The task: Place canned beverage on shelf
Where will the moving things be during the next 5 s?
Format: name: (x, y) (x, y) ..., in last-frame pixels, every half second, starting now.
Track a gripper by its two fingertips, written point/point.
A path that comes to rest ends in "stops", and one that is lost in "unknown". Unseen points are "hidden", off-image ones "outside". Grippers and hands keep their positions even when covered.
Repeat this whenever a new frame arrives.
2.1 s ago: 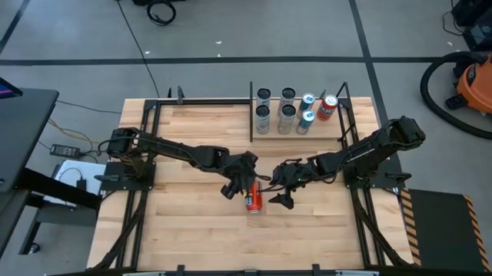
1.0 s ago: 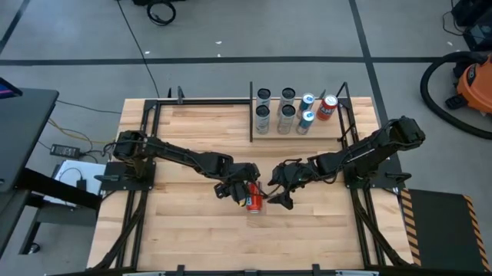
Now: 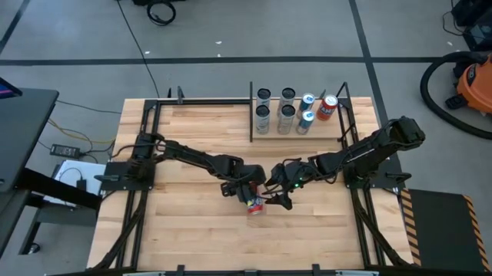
orange Fanta can: (254, 198) (258, 201) (258, 204) (258, 204) (259, 205) (260, 207) (259, 205) (267, 189) (277, 172) (287, 156) (289, 151)
robot's left gripper: (259, 183)/(243, 190) (258, 184)/(243, 192) (261, 184)/(246, 191) (263, 189)/(248, 194) (264, 194)/(249, 199) (264, 196)/(249, 201) (261, 192)/(248, 198) (262, 175)/(252, 184) (273, 153)/(268, 166) (278, 147)/(276, 162) (280, 142)/(279, 157)
robot's right gripper: (265, 203)/(265, 187) (267, 208)/(265, 192) (270, 211)/(268, 197) (270, 212)/(268, 197) (270, 212)/(267, 197) (269, 212)/(267, 197) (269, 212)/(267, 196) (278, 205)/(273, 189) (291, 174)/(290, 155) (291, 165)/(294, 145) (296, 163)/(301, 144)

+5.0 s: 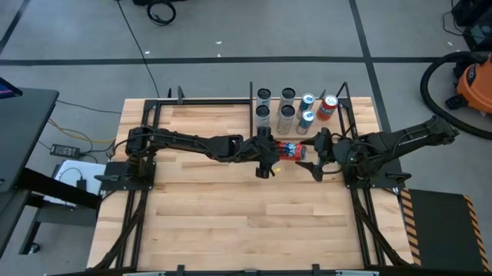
orange Fanta can: (289, 151) (288, 146) (290, 145) (289, 144) (290, 144) (300, 141) (316, 135) (332, 128) (332, 126) stops
robot's left gripper: (280, 142)/(279, 157) (279, 137)/(279, 152) (280, 137)/(281, 152) (280, 137)/(281, 152) (280, 136)/(281, 153) (277, 134)/(278, 152) (269, 128)/(270, 148) (265, 130)/(266, 150) (254, 117)/(256, 136) (243, 104)/(246, 123) (239, 114)/(241, 132)
robot's right gripper: (296, 163)/(301, 144) (294, 151)/(302, 141) (291, 153)/(300, 146) (292, 152)/(299, 146) (293, 152)/(300, 145) (298, 154)/(305, 146) (321, 141)/(329, 130) (336, 139)/(343, 126) (334, 132)/(341, 119) (332, 128)/(338, 117) (327, 126)/(334, 115)

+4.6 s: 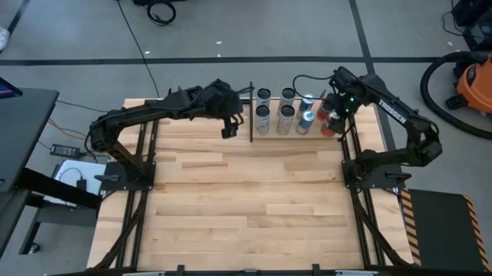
robot's left gripper: (241, 105)/(244, 123) (239, 114)/(241, 133) stops
robot's right gripper: (331, 129)/(337, 118) (327, 125)/(334, 114) (325, 128)/(333, 118) (325, 129)/(333, 118) (325, 130)/(334, 118) (327, 124)/(339, 113) (322, 118)/(340, 117) (322, 117)/(340, 116) (324, 116)/(342, 115) (321, 119)/(339, 117) (325, 120)/(336, 115)

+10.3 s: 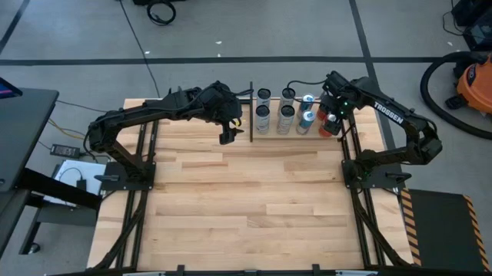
robot's right gripper: (329, 129)/(337, 116) (329, 128)/(337, 114) (329, 126)/(337, 112) (323, 108)/(333, 95) (323, 110)/(334, 99) (326, 115)/(342, 114) (326, 118)/(344, 118) (325, 119)/(343, 118) (328, 119)/(344, 116) (331, 122)/(345, 118) (329, 123)/(343, 118)

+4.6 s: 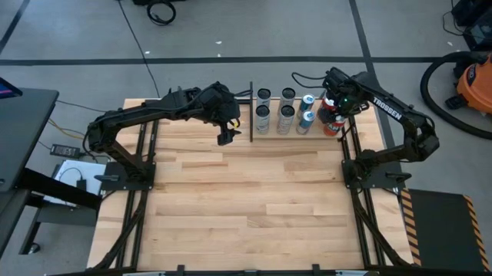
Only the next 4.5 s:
robot's left gripper: (238, 114)/(240, 132) (236, 116)/(237, 134) (236, 116)/(238, 134) (236, 116)/(237, 134) (236, 116)/(238, 134) (226, 114)/(229, 132) (196, 116)/(196, 137) (177, 127)/(174, 149) (192, 147)/(189, 166) (200, 160)/(198, 178)
robot's right gripper: (331, 122)/(345, 118) (328, 123)/(341, 118) (325, 123)/(336, 116) (324, 124)/(336, 116) (323, 124)/(336, 116) (316, 118)/(329, 111) (316, 105)/(326, 95) (349, 107)/(356, 92) (357, 132)/(362, 116) (335, 140)/(337, 124)

